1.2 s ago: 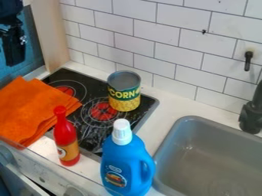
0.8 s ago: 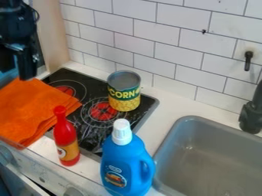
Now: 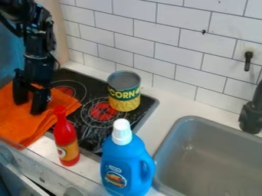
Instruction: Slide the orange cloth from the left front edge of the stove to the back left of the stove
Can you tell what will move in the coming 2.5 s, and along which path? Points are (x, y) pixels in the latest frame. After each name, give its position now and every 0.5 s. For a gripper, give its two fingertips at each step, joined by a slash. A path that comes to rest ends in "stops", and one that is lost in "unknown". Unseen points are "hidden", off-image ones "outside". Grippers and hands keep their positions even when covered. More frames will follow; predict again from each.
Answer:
orange cloth: (28, 110) (33, 102) (49, 91) (62, 83) stops
black robot gripper: (20, 103)/(37, 113) (25, 97)/(41, 105) (43, 86)/(60, 91) (59, 76)/(76, 80) (57, 72)/(75, 77) (44, 63)/(64, 68)

